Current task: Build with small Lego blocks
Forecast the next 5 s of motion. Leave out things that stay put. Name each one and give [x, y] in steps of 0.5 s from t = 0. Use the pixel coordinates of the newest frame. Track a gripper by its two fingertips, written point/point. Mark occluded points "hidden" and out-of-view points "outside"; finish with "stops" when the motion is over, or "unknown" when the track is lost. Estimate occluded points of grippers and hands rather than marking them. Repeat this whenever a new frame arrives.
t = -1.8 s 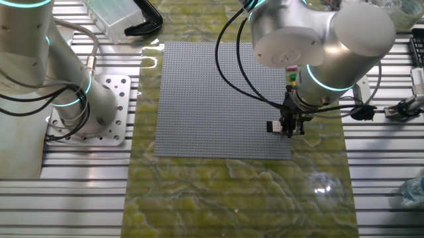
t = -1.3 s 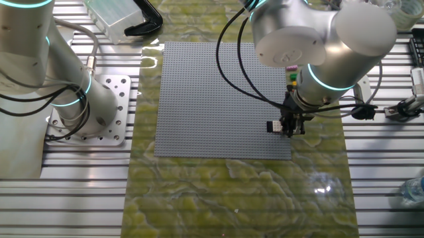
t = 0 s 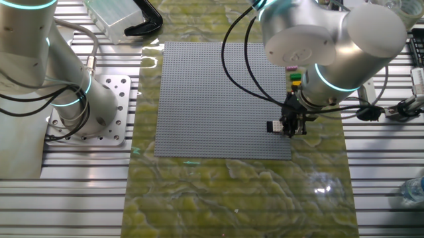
gripper: [282, 122]/[282, 131] [282, 122]/[283, 131] [284, 123]/[284, 132] [282, 122]/[282, 131] [282, 122]/[282, 131] [282, 122]/[282, 131] [280, 122]/[280, 131] [280, 122]/[281, 131] [280, 122]/[280, 132] [280, 117]/[280, 135] [279, 113]/[279, 132]

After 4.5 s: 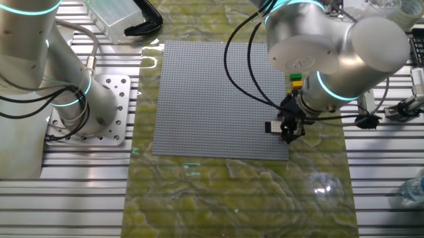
gripper: [280, 117]/[280, 136] [278, 113]/[279, 132] [278, 118]/[278, 128] [275, 125]/[275, 126] [275, 125]/[275, 125] [277, 125]/[277, 125] [286, 126]/[286, 126] [286, 127]/[286, 127] [286, 128]/[286, 128] [282, 127]/[282, 127] [278, 129]/[278, 129]

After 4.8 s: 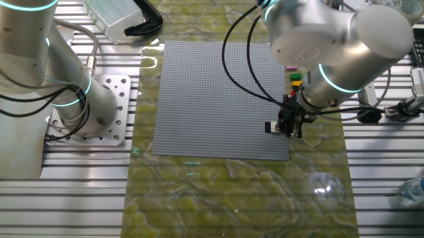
gripper: [278, 129]/[278, 129] [280, 129]/[280, 129] [280, 127]/[280, 127] [280, 124]/[280, 124] [279, 119]/[279, 119] [282, 115]/[282, 115] [281, 114]/[281, 114] [281, 114]/[281, 114] [281, 114]/[281, 114] [281, 114]/[281, 114] [282, 122]/[282, 122]

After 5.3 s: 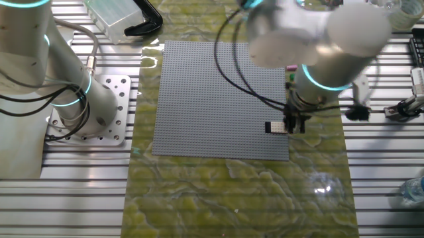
gripper: [286, 121]/[286, 126] [294, 107]/[294, 113] [298, 109]/[298, 115] [298, 108]/[299, 114] [302, 108]/[303, 114] [301, 105]/[303, 117] [302, 107]/[303, 115] [302, 109]/[302, 113] [302, 109]/[302, 112] [302, 108]/[302, 114] [301, 106]/[303, 116]

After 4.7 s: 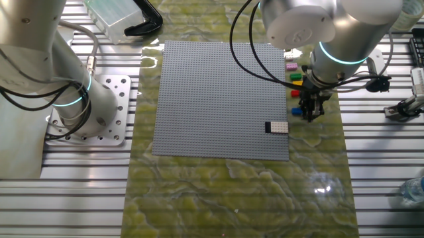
blue Lego brick: [301, 112] [301, 112] [301, 112] [301, 112] [301, 112] [302, 113] [303, 114] [292, 117] [282, 119] [281, 122] [282, 124]
gripper: [301, 105]/[303, 117] [301, 108]/[302, 114] [301, 109]/[302, 115] [300, 109]/[301, 115] [301, 109]/[301, 115] [301, 110]/[301, 114] [302, 112]/[302, 116] [291, 115]/[291, 119] [279, 117]/[280, 121] [281, 120]/[281, 124] [282, 121]/[282, 125]

